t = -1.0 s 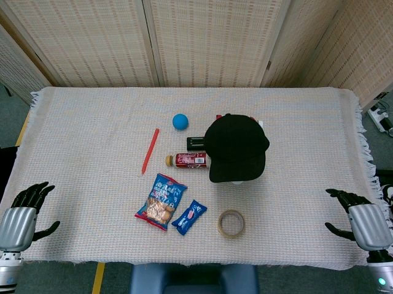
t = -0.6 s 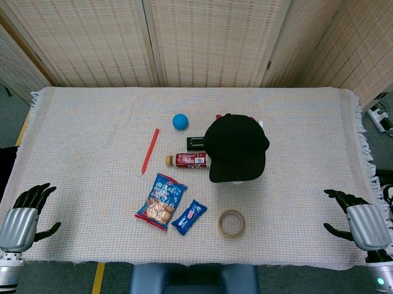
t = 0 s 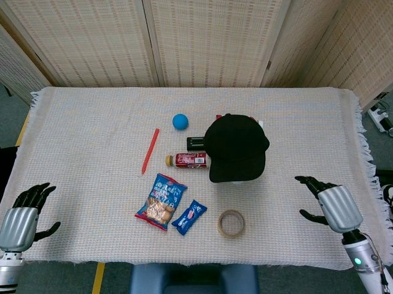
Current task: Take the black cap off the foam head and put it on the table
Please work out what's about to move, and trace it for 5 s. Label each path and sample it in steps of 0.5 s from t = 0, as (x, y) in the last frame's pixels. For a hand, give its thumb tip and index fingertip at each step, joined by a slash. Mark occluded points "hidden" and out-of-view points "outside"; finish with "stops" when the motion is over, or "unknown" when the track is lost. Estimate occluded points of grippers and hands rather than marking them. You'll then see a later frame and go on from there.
black baseball cap: (236, 148) (236, 148) (236, 148) (238, 149) (240, 141) (247, 120) (271, 107) (295, 140) (298, 162) (292, 174) (291, 179)
right robot hand: (300, 211)/(295, 178) (269, 189)/(261, 157) (244, 181)/(237, 157) (240, 175)/(234, 155) (248, 161)/(242, 142) (257, 139)/(252, 119) (279, 125)/(275, 106) (304, 156)/(298, 138) (301, 178)/(300, 154) (298, 194)/(302, 157) (314, 202)/(314, 162)

